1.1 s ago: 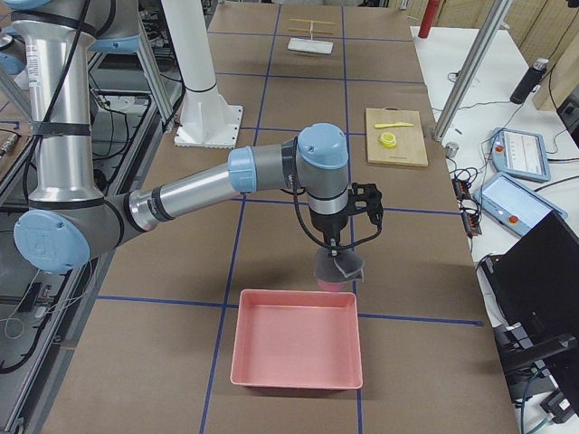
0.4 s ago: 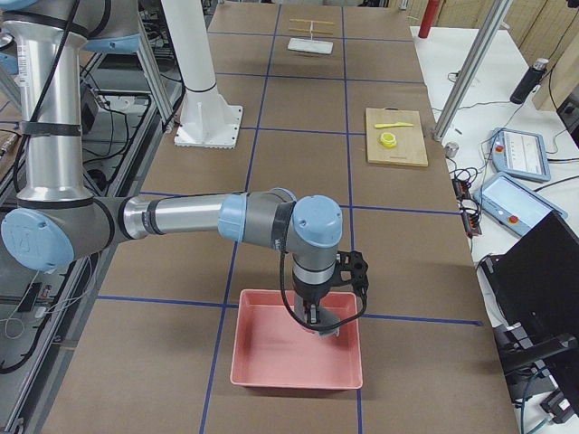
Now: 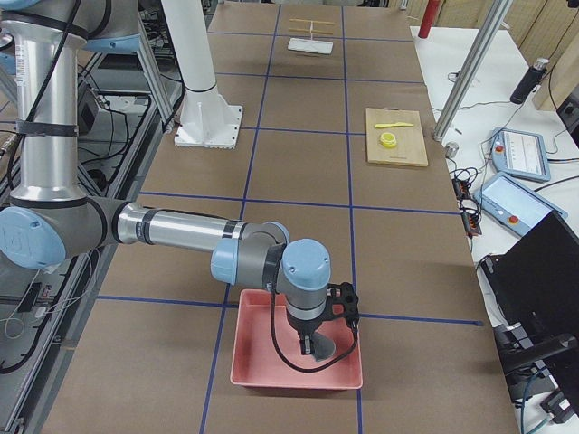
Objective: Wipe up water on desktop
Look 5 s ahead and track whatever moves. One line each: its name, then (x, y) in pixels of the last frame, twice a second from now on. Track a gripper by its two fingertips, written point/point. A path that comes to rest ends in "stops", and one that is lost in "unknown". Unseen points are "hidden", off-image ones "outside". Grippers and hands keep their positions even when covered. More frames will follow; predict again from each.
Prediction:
gray and pink cloth: (318, 345) (322, 346) (327, 346) (327, 350) (325, 354) (323, 359) stops
robot's right gripper: (305, 338)/(305, 339) (316, 341)/(316, 341) (322, 335)/(322, 336) (318, 331)/(318, 332) (317, 321)/(318, 339) (312, 304)/(316, 341) (302, 299)/(306, 334) (306, 293)/(309, 327) (311, 290)/(314, 323) (313, 283)/(318, 316) (311, 288)/(316, 322)

